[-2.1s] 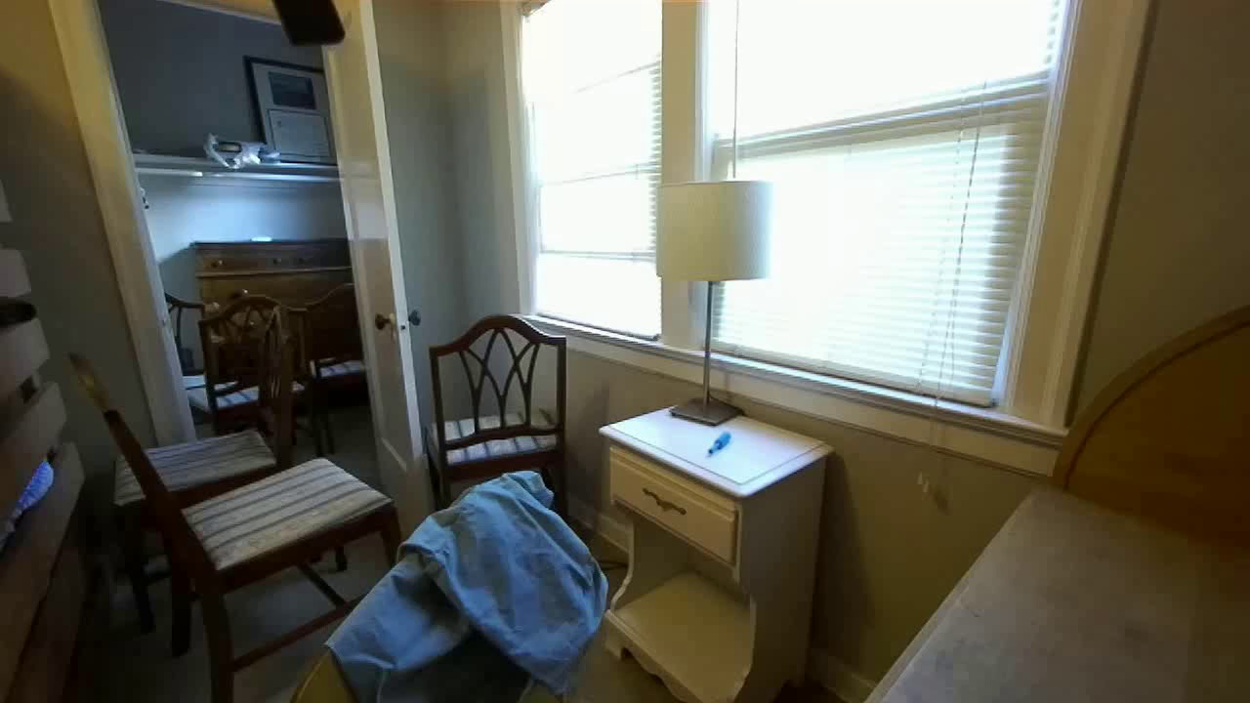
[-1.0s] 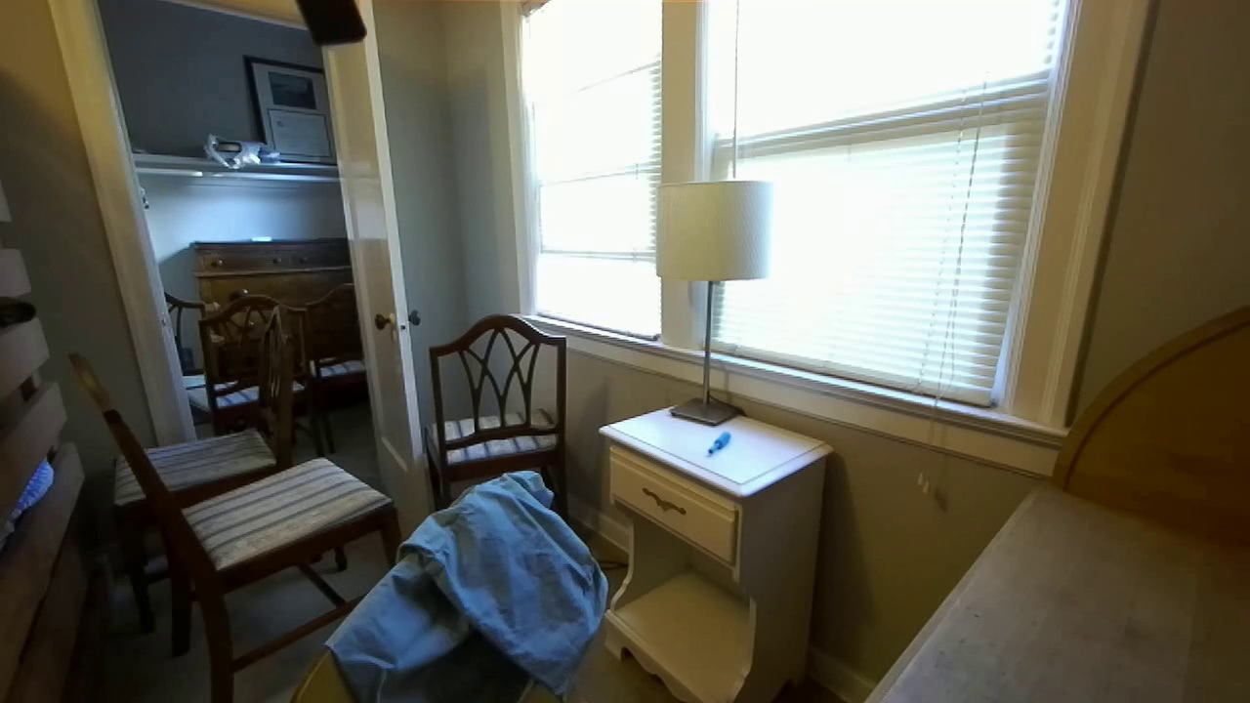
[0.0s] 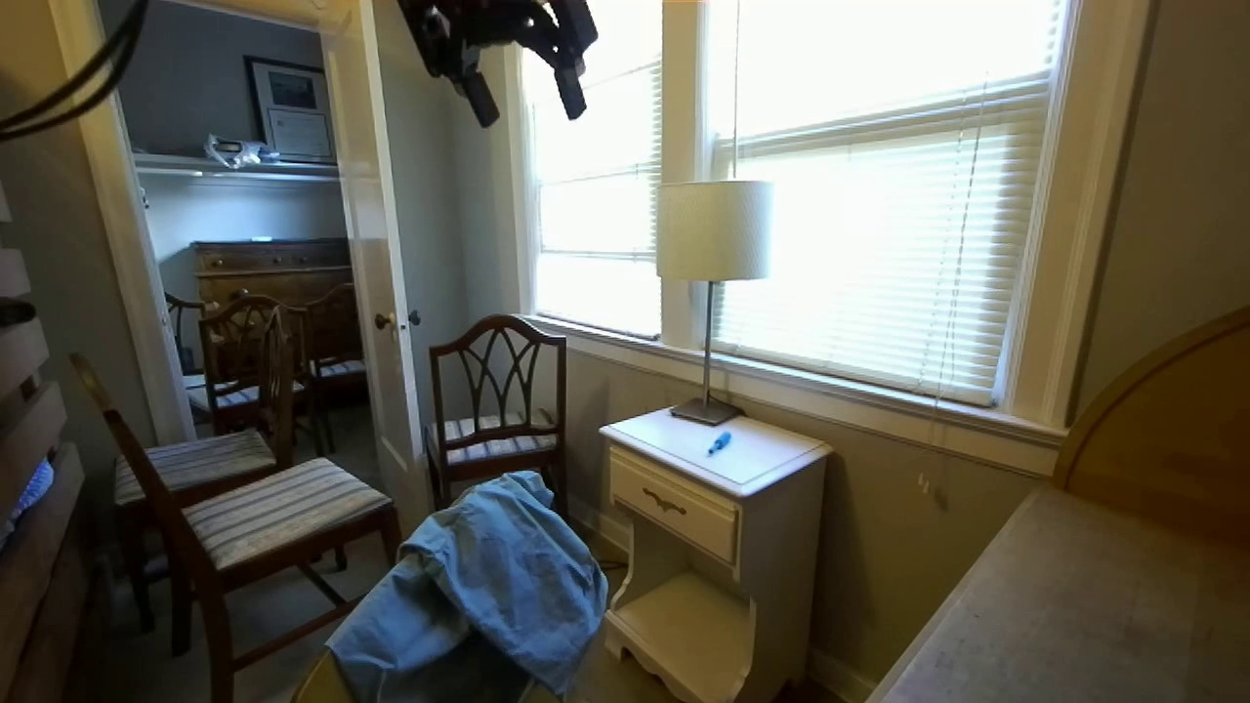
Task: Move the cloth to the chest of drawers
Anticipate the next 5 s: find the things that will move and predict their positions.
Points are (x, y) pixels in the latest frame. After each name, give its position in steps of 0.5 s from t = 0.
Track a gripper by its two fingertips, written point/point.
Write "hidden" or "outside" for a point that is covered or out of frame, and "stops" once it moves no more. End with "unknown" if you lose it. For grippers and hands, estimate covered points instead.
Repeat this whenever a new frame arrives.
gripper: (579, 116)/(498, 122) (657, 238)/(577, 228) (653, 330)/(579, 314) (656, 342)/(583, 327) (638, 436)/(571, 402) (608, 547)/(554, 498) (604, 606)/(558, 550) (600, 618)/(556, 559) (575, 644)/(538, 580) (563, 635)/(537, 569) (550, 624)/(528, 558)

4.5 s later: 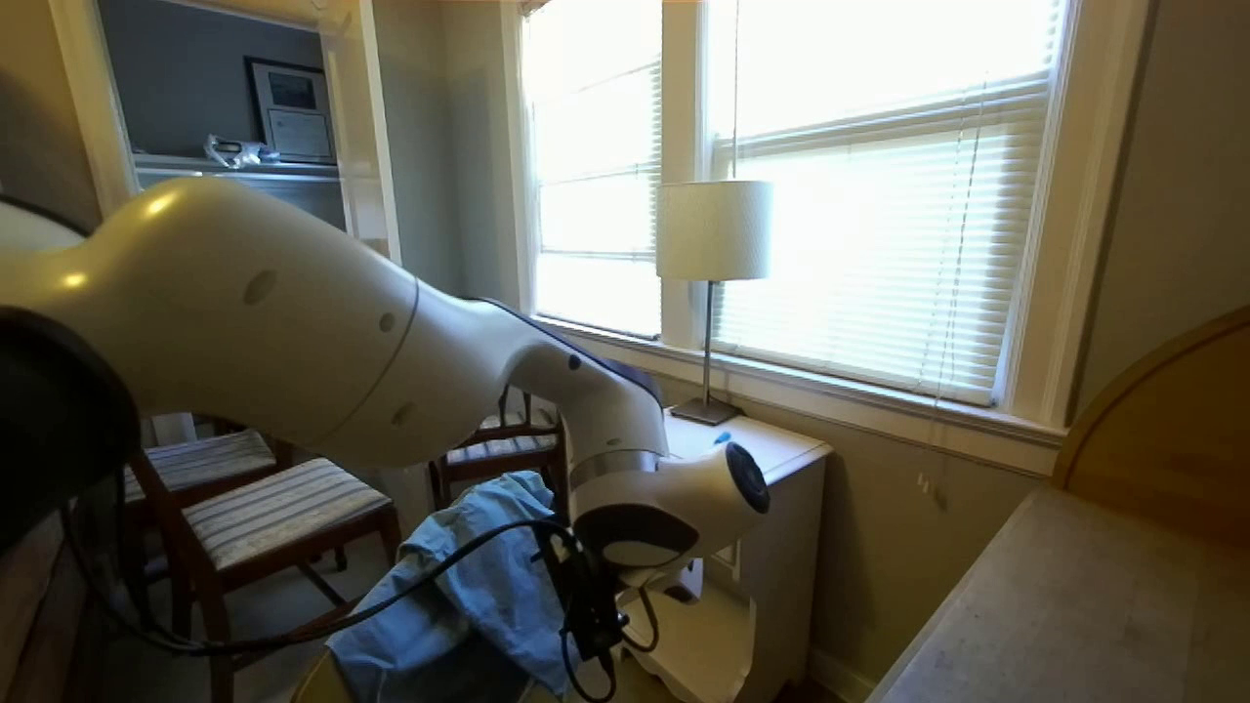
gripper: (563, 633)/(538, 567) (547, 624)/(526, 558) (527, 611)/(510, 559) (518, 596)/(513, 578) (514, 606)/(505, 571) (529, 628)/(517, 557) (479, 603)/(465, 534) (461, 589)/(447, 532) (456, 567)/(450, 546) (483, 571)/(482, 569) (599, 580)/(597, 578)

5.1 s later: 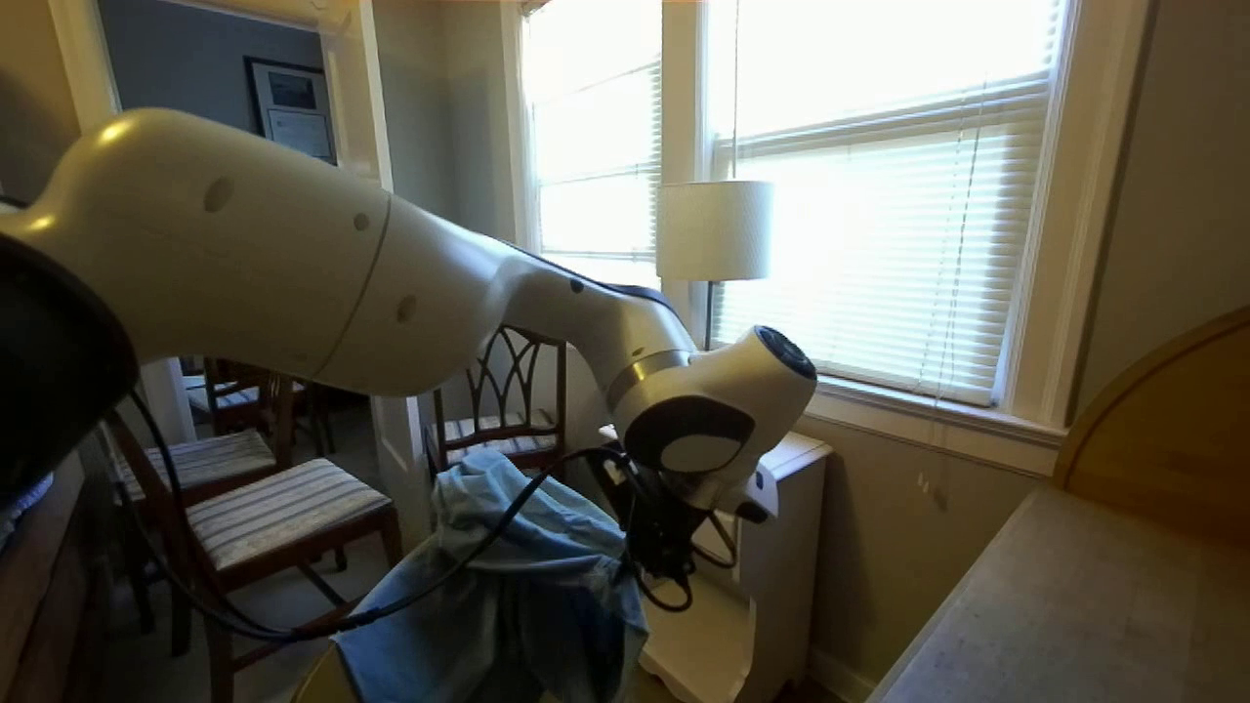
blue cloth: (504, 592) (638, 630) (731, 654) (824, 632) (977, 560) (1094, 492) (1134, 557) (1173, 598) (1211, 586) (1169, 520) (1134, 624)
gripper: (626, 572)/(624, 570) (715, 556)/(713, 554) (734, 562)/(733, 560) (872, 558)/(870, 556) (1120, 365)/(1115, 364) outside outside outside outside outside outside

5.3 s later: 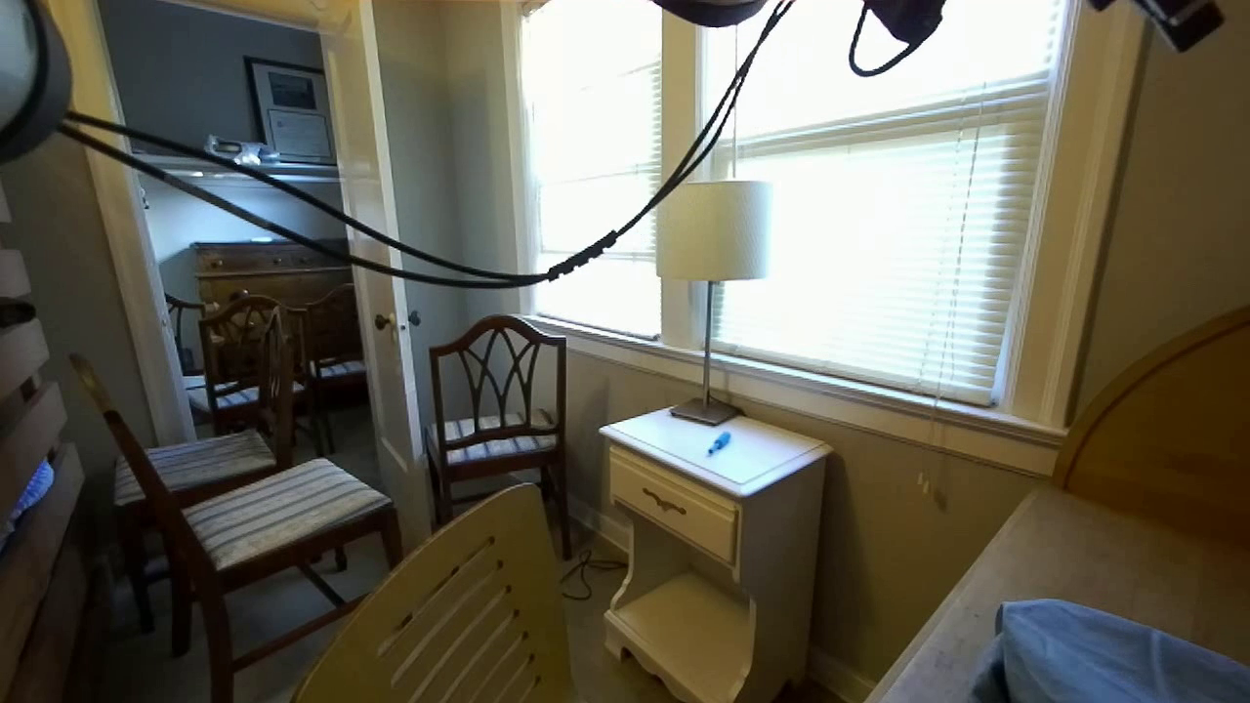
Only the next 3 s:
gripper: (1218, 24)/outside (1011, 134)/(962, 88) (916, 213)/(874, 178) (796, 242)/(765, 216) (791, 258)/(760, 231) (701, 320)/(668, 289) (636, 321)/(607, 289)

